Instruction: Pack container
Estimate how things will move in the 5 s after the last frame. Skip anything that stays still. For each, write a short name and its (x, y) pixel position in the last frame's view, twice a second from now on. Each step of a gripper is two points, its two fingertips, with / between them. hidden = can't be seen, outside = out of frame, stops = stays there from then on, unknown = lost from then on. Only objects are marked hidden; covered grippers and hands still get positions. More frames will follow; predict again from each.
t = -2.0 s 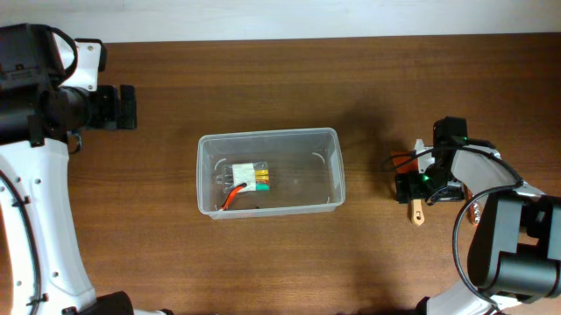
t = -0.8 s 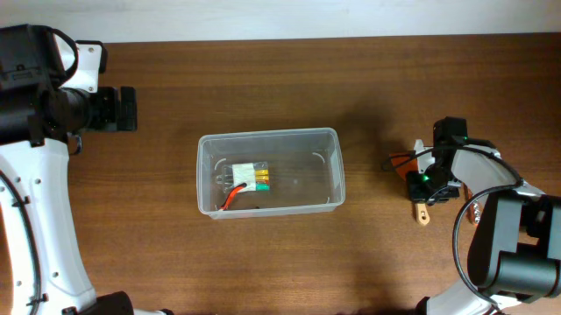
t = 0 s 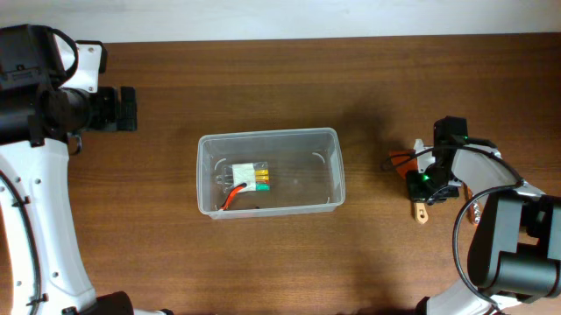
orange scraper with wooden handle: (410, 183) (400, 133) (323, 121) (274, 163) (288, 170) stops
robot's right gripper: (413, 198)/(418, 198) (416, 161)/(421, 161) (321, 139)/(324, 134) (291, 173)/(293, 167) (299, 185)/(305, 164) (294, 156)/(318, 122) (487, 108)/(548, 111) (484, 173)/(531, 181) (454, 188)/(494, 192) (447, 194)/(485, 198) (455, 199)/(479, 201)

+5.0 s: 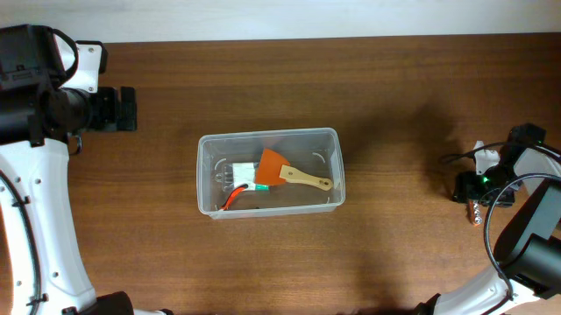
orange rail of metal sockets: (472, 199) (472, 199) (470, 199) (468, 192) (418, 170) (335, 139) (303, 154) (303, 181) stops
robot's left gripper: (83, 106)/(138, 107) (83, 106)/(138, 107) (83, 106)/(138, 107) (83, 106)/(138, 107) (83, 106)/(138, 107) (84, 107)/(138, 108) (85, 109)/(139, 111) (85, 110)/(139, 111) (79, 93)/(135, 95) (93, 59)/(145, 64) (116, 79)/(166, 84)
robot's right gripper: (454, 199)/(480, 201) (462, 200)/(473, 201) (465, 200)/(470, 200) (465, 198)/(467, 198) (453, 122)/(456, 122) (315, 115)/(315, 113) (297, 173)/(297, 171) (303, 197)/(301, 168) (306, 106)/(324, 67) (413, 41)/(458, 22) (473, 84)/(519, 83)

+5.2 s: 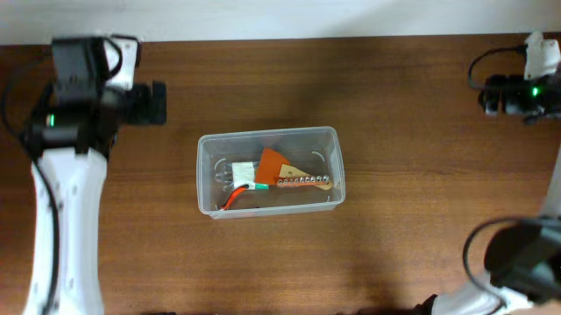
robot's left gripper: (109, 93)/(161, 98) (102, 162)/(158, 162) (97, 182)/(155, 180) stops
robot's right gripper: (477, 101)/(524, 103) (427, 150)/(473, 141) (412, 202)/(462, 188) (413, 211)/(463, 197) (414, 211)/(464, 197) (412, 241)/(469, 229) (393, 190)/(444, 179) (398, 192)/(443, 192) (389, 195)/(435, 189) stops

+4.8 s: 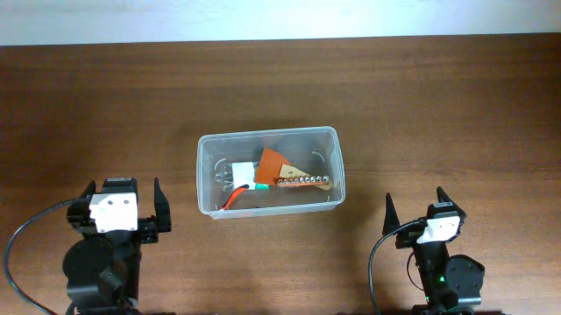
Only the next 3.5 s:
robot's left gripper: (97, 183)/(155, 180) (114, 208)/(168, 208) (125, 191)/(178, 191) (140, 201)/(187, 199) stops

